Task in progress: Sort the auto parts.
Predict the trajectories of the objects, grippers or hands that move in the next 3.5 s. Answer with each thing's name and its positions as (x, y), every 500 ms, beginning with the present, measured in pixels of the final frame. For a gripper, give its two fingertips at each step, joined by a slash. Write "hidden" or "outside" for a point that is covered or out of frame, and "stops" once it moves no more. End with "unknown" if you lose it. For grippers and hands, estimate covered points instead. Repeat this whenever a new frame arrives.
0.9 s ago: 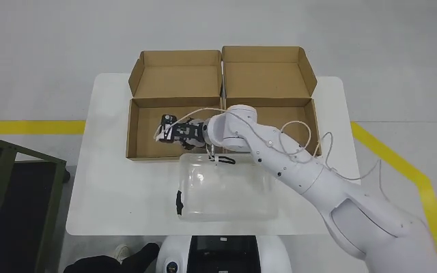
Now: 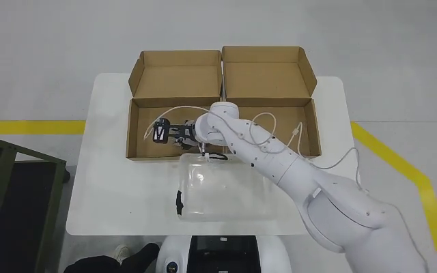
robot's right gripper: (176, 145)/(177, 131) (170, 146)/(173, 119) (161, 142)/(169, 95) (207, 132)/(234, 86) (253, 134)/(289, 96) (285, 147)/(327, 117) (303, 155)/(347, 130) (304, 155)/(348, 131)

